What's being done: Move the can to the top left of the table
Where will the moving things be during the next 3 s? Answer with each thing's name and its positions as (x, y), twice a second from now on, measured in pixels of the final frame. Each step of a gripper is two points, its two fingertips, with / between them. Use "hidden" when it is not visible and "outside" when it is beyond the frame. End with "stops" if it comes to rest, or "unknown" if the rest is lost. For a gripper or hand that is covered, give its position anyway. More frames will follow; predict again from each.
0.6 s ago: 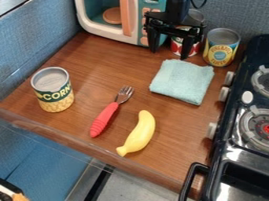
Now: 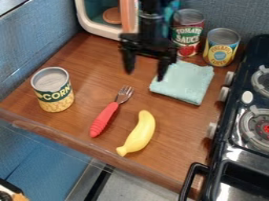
yellow and green corn can: (53, 89) (53, 89) (53, 89) (55, 87) (68, 73) (86, 55) (97, 49)
black robot gripper: (129, 74)/(160, 81) (73, 91)/(102, 102) (33, 103)/(62, 113) (22, 106)/(50, 114) (43, 83)/(69, 90) (64, 61)/(87, 67) (76, 57)/(98, 63)

